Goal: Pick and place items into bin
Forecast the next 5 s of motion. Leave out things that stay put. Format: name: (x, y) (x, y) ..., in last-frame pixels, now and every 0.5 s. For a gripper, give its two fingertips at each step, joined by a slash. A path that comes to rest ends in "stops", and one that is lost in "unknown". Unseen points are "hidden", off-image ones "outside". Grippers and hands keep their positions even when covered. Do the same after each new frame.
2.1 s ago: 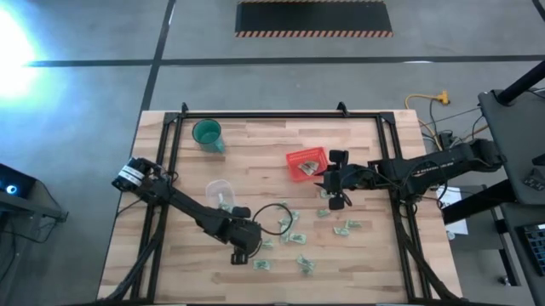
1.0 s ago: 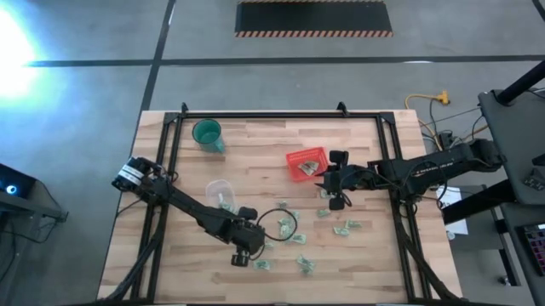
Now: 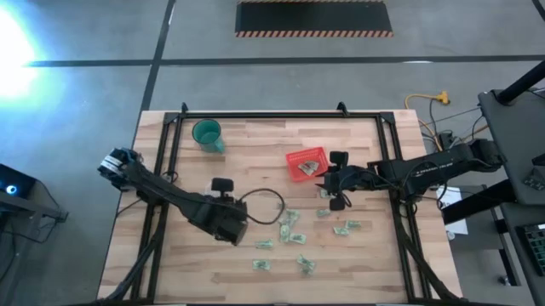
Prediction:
robot's left gripper: (233, 203)/(233, 205) (221, 197)/(221, 198) (222, 197)/(222, 199) (222, 193)/(223, 199) (233, 192)/(234, 198) (240, 194)/(241, 200) stops
robot's right gripper: (316, 183)/(316, 177) (316, 183)/(316, 177) (316, 183)/(316, 177) (316, 184)/(317, 177) (321, 203)/(320, 197) (326, 214)/(325, 208) (325, 214)/(324, 209) (320, 214)/(319, 209) (319, 214)/(318, 209) (320, 213)/(319, 211) (313, 211)/(313, 211)

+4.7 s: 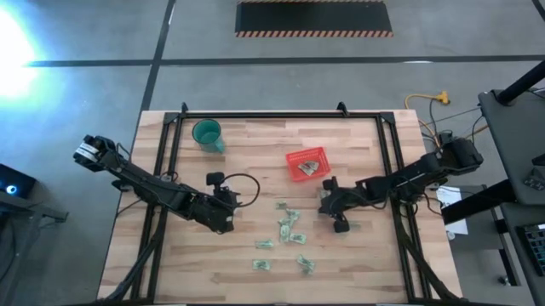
green wrapped candy: (322, 212) hidden (307, 173) (310, 164) stops
robot's left gripper: (240, 194)/(241, 200) (240, 194)/(241, 200) (240, 194)/(241, 200) (244, 195)/(245, 201) (244, 195)/(245, 201) (262, 203)/(262, 209) (273, 199)/(273, 205) (275, 199)/(275, 205) (277, 200)/(277, 205) stops
robot's right gripper: (318, 212)/(318, 211) (309, 206)/(309, 206) (307, 173)/(307, 173) (311, 160)/(311, 160) (311, 162)/(312, 158) (308, 171)/(309, 164) (316, 180)/(317, 174) (321, 185)/(321, 179) stops

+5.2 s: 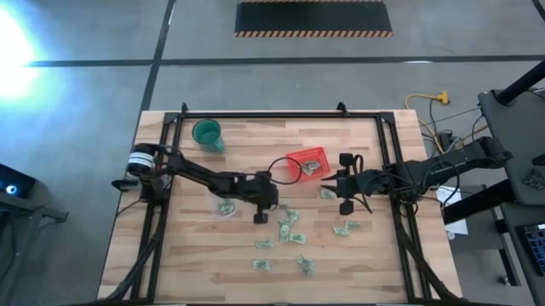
green wrapped candy: (283, 206) (275, 198) (275, 197) (275, 197) (275, 197) hidden hidden (232, 197) (227, 199) stops
robot's left gripper: (278, 201)/(278, 201) (275, 198)/(275, 198) (275, 194)/(275, 199) (275, 191)/(275, 200) (274, 195)/(274, 196) (273, 191)/(273, 191) (257, 191)/(257, 191) (233, 196)/(233, 196) (221, 197)/(221, 197) stops
robot's right gripper: (322, 184)/(322, 181) (322, 185)/(322, 181) (322, 185)/(322, 181) (322, 185)/(322, 181) (322, 185)/(322, 182) (322, 185)/(322, 182) (323, 185)/(323, 182) (323, 186)/(323, 182) (323, 186)/(323, 182) (323, 186)/(323, 182) (330, 206)/(329, 203)

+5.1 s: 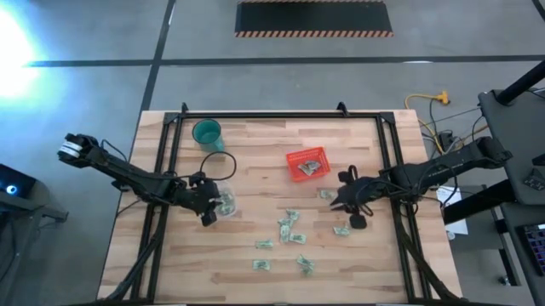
green wrapped candy: (341, 231) (341, 231) (341, 231) (341, 231) (341, 231) (340, 230) (336, 227) (333, 223) (324, 209) (309, 179) (305, 167)
robot's right gripper: (332, 210)/(331, 207) (341, 222)/(340, 219) (341, 241)/(340, 237) (339, 235)/(339, 230) (337, 235)/(338, 226) (338, 231)/(339, 224) (339, 227)/(339, 227) (334, 228)/(334, 228) (325, 206)/(325, 206) (307, 179)/(307, 179) (305, 171)/(305, 171)

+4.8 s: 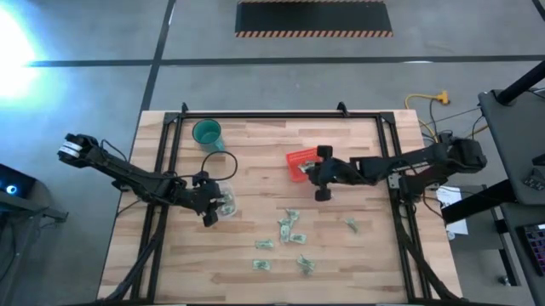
robot's left gripper: (224, 197)/(225, 202) (224, 197)/(225, 202) (234, 201)/(235, 206) (251, 216)/(250, 222) (265, 230)/(264, 236) (265, 235)/(264, 241) (267, 238)/(266, 243) (270, 242)/(269, 247) (268, 241)/(267, 246) (267, 241)/(266, 245) (263, 230)/(263, 230)
robot's right gripper: (306, 172)/(306, 172) (304, 168)/(305, 167) (304, 170)/(305, 163) (310, 176)/(310, 170) (313, 180)/(313, 174) stops

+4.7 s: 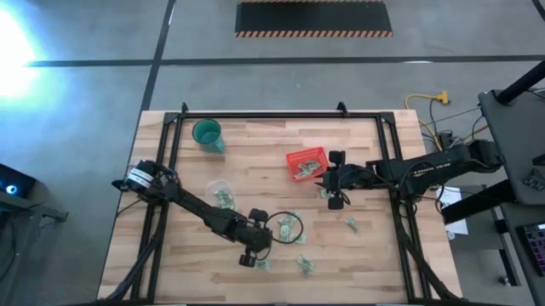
robot's left gripper: (266, 243)/(266, 243) (260, 218)/(260, 218) (238, 197)/(238, 197) (227, 191)/(227, 191) (226, 191)/(227, 193) (228, 192)/(230, 199) stops
robot's right gripper: (315, 182)/(315, 178) (315, 182)/(315, 178) (315, 182)/(315, 178) (315, 182)/(315, 178) (315, 182)/(315, 178) (316, 206)/(315, 202) (300, 213)/(299, 209) (293, 216)/(290, 209) (292, 213)/(290, 204) (292, 214)/(290, 205) (292, 213)/(291, 208)

